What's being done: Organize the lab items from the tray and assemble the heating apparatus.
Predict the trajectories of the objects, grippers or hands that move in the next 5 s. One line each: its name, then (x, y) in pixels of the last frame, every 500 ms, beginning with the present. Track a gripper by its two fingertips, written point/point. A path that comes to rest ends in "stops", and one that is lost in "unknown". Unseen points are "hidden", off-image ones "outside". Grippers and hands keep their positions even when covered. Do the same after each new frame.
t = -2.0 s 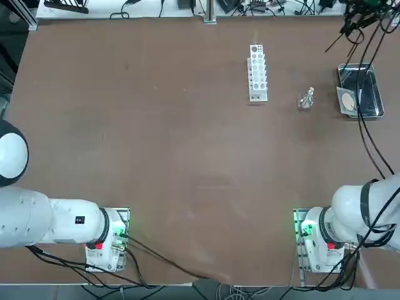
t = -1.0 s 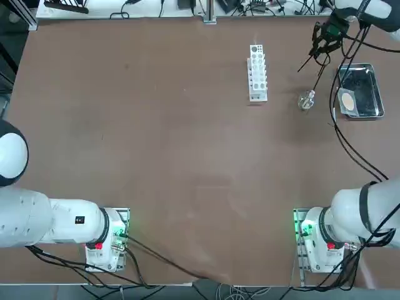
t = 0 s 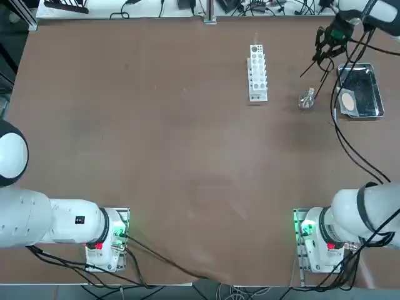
black wire tripod stand: (319, 75) (316, 85) (313, 92) (310, 92) (307, 92) (304, 92) stops
right gripper: (314, 59)/(319, 63) (311, 71)/(316, 75) (308, 79)/(313, 82) (305, 79)/(311, 83) (303, 79)/(309, 84) (300, 77)/(309, 85) (301, 69)/(315, 81) (310, 59)/(326, 69) (335, 61)/(354, 66) (359, 71)/(378, 72) (360, 82)/(379, 82)

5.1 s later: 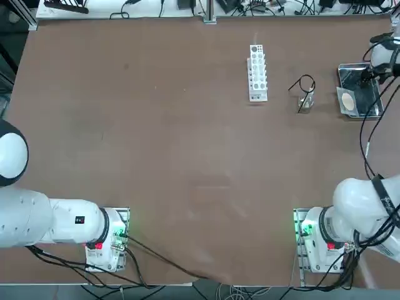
right gripper: (361, 84)/(379, 84) (352, 84)/(368, 85) (340, 85)/(355, 87) (334, 90)/(349, 90) (332, 95)/(348, 93) (331, 98)/(347, 94) (332, 100)/(346, 95) (333, 101)/(345, 96) stops

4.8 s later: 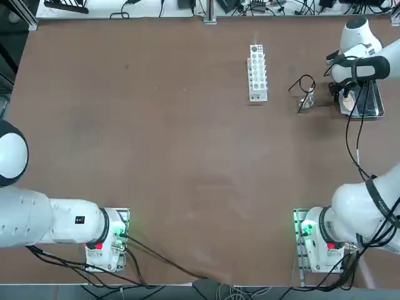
square wire gauze with white centre: (348, 101) (348, 101) (348, 101) (350, 99) (351, 98) (353, 96) (359, 90) (369, 77) (365, 57) hidden hidden
right gripper: (336, 102)/(345, 97) (335, 101)/(344, 97) (336, 101)/(344, 97) (338, 99)/(344, 96) (340, 97)/(345, 95) (342, 96)/(347, 93) (350, 89)/(355, 86) (363, 69)/(368, 66) (357, 47)/(362, 44) (338, 40)/(342, 37) (317, 41)/(321, 39)

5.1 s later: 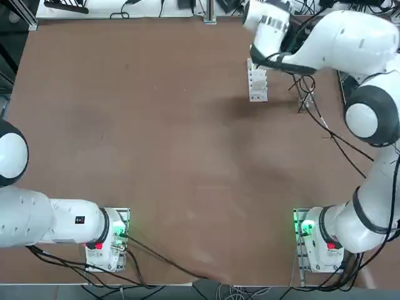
right gripper: (313, 44)/(317, 41) (300, 59)/(304, 56) (294, 71)/(298, 69) (292, 77)/(296, 74) (292, 79)/(295, 77) (291, 81)/(295, 79) (291, 83)/(295, 80) (290, 85)/(295, 79) (289, 88)/(294, 76) (288, 91)/(294, 73) (288, 80)/(296, 63)

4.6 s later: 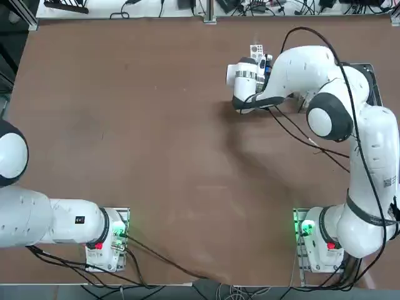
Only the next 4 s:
right gripper: (288, 91)/(294, 73) (288, 76)/(296, 60) (287, 61)/(299, 48) (292, 49)/(308, 38) (304, 40)/(324, 32) (314, 30)/(337, 25) (320, 18)/(342, 15) (324, 14)/(347, 12) (333, 19)/(356, 17)

